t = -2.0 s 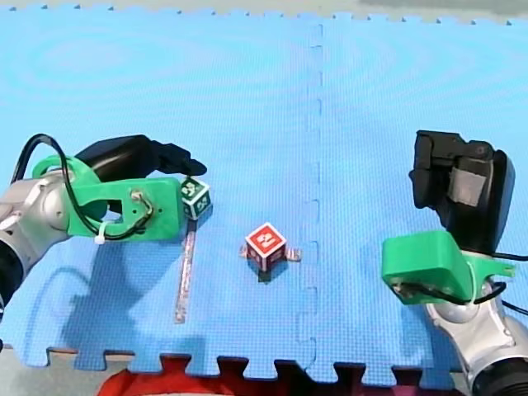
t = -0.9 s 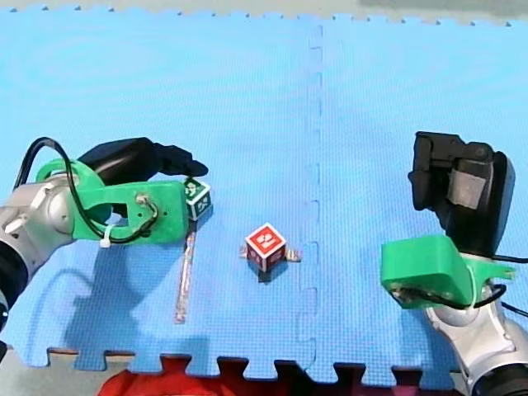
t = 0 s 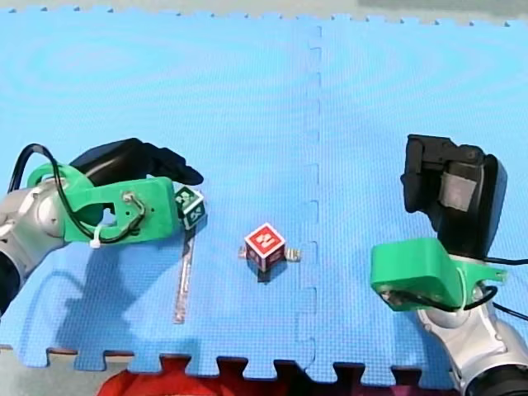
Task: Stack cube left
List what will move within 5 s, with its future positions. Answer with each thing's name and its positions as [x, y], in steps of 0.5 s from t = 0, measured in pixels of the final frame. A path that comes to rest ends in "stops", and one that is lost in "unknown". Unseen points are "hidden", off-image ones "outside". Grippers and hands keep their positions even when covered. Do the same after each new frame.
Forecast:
green cube with white markers: [187, 207] [190, 212] [182, 230] stops
robot's left hand: [160, 227] [157, 225] [155, 219] [158, 215] [180, 217] [182, 209] [156, 240] [137, 250] [145, 254] [150, 252] [152, 253]

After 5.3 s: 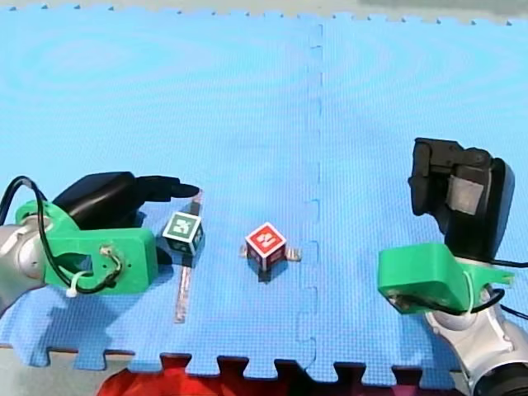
green cube with white markers: [183, 233] [183, 233] [182, 238] [182, 239] [192, 197] [199, 165] [224, 167] [243, 182] [252, 198] [260, 213] [263, 221]
robot's left hand: [150, 253] [152, 254] [153, 255] [153, 255] [162, 218] [169, 178] [193, 183] [222, 205] [222, 216] [228, 226] [233, 234]

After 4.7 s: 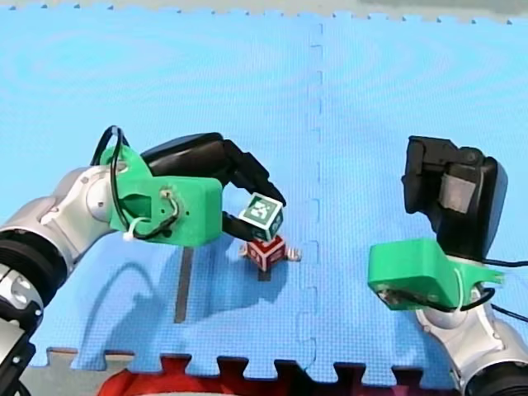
green cube with white markers: [262, 216] [263, 223] [264, 227] [262, 227] stops
robot's left hand: [229, 230] [232, 235] [231, 238] [230, 240] [231, 241] [230, 241] [230, 242] [229, 249] [233, 248] [234, 245] [192, 186]

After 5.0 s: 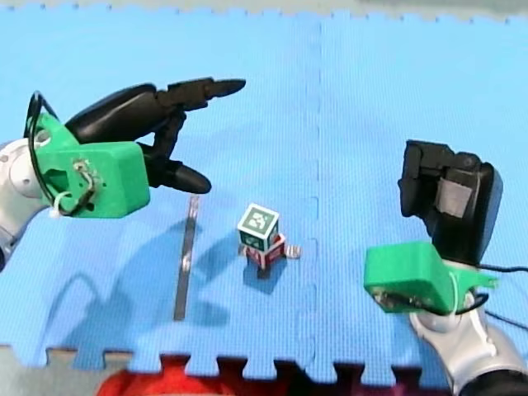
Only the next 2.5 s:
robot's left hand: [189, 183] [167, 182] [159, 156] [144, 143] [140, 141] [135, 131]
robot's right hand: [390, 171] [398, 177] [386, 158] [382, 149] [392, 149] [397, 152]

